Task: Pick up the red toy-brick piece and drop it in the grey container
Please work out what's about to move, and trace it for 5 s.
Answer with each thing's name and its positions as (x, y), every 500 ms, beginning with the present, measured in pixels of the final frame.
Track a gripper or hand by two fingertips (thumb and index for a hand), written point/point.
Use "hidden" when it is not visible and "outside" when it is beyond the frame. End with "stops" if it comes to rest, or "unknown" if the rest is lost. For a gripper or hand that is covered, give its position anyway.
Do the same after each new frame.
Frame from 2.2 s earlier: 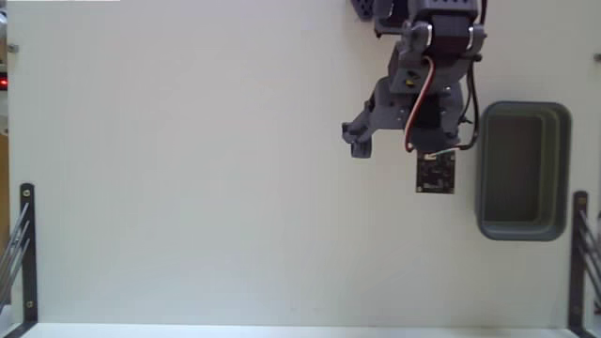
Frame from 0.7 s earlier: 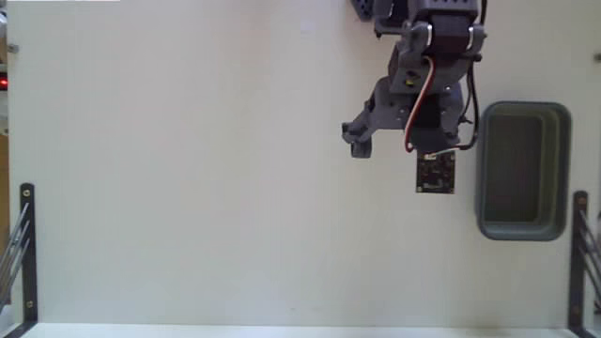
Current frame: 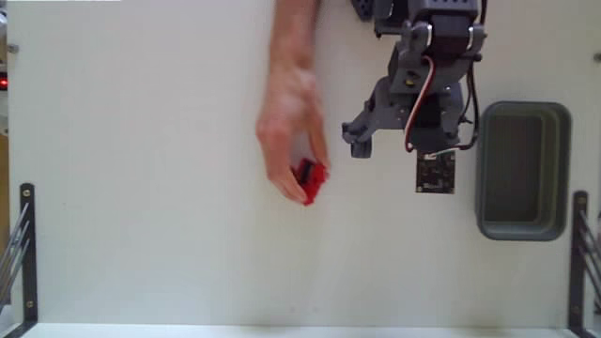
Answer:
red toy-brick piece: (309, 181) (317, 191) stops
human hand: (326, 172)/(305, 201) (302, 135)/(283, 166) (256, 64)/(237, 96) outside outside outside outside outside outside outside outside

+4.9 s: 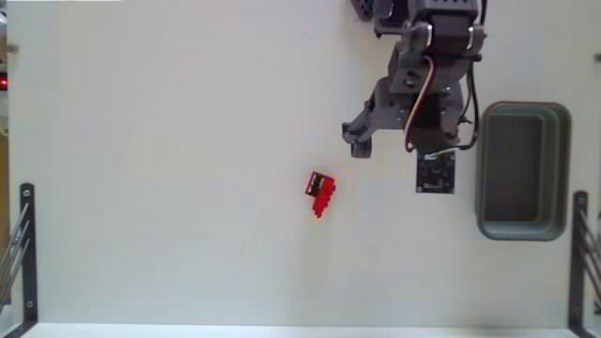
gripper: (412, 149)/(411, 73) (412, 149)/(411, 73) (412, 149)/(411, 73) (412, 149)/(411, 73) (412, 149)/(411, 73) (412, 149)/(411, 73) (412, 149)/(411, 73) (412, 149)/(411, 73) (412, 149)/(411, 73) (412, 149)/(411, 73) (385, 147)/(397, 73)

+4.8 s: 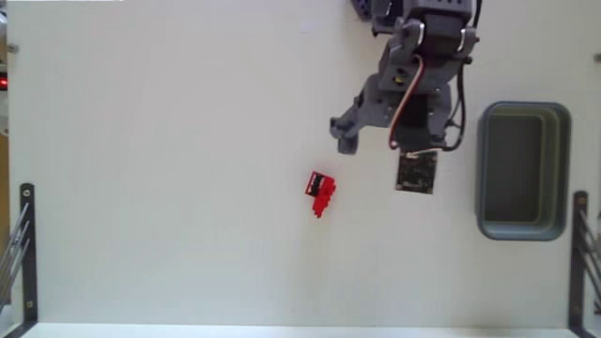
gripper: (399, 148)/(404, 74) (369, 143)/(389, 73) (363, 142)/(386, 72) (360, 141)/(384, 72) (360, 141)/(384, 72) (356, 151)/(381, 80) (348, 169)/(374, 96) (342, 187)/(368, 114) (336, 204)/(363, 131) (332, 215)/(358, 142) (332, 217)/(358, 143)

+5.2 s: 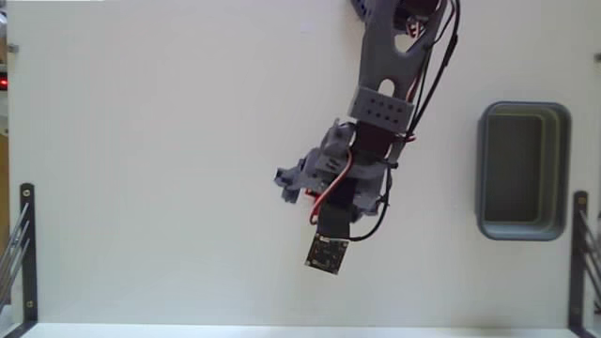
gripper: (331, 217)/(358, 144) (330, 221)/(356, 149) (329, 220)/(354, 149) (328, 219)/(353, 150) (327, 217)/(352, 150) (328, 217)/(352, 150) (328, 217)/(351, 152) (327, 218)/(349, 155) (327, 218)/(348, 159) (327, 218)/(346, 163) (326, 219)/(345, 167)

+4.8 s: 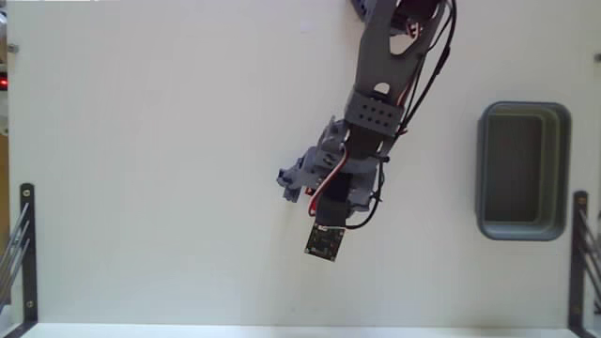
gripper: (326, 219)/(346, 165) (326, 219)/(344, 169) (326, 219)/(343, 173) (326, 220)/(341, 177) (326, 220)/(340, 181) (325, 221)/(338, 185) (325, 221)/(337, 189) (325, 221)/(335, 193) (325, 221)/(334, 196) stops

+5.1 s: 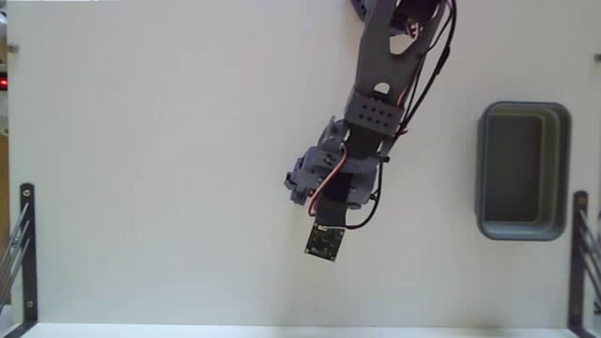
red toy-brick piece: (320, 192) (320, 192) (321, 190) (321, 196) (323, 204) (325, 208) (325, 208) (359, 219) (409, 225) (466, 219) (504, 207)
gripper: (325, 221)/(334, 198) (325, 221)/(334, 198) (326, 217)/(335, 193) (328, 223)/(337, 198) (330, 230)/(339, 204) (331, 235)/(341, 207) (331, 235)/(341, 208) (364, 243)/(370, 214) (416, 247)/(415, 217) (480, 237)/(471, 208) (531, 214)/(516, 187)

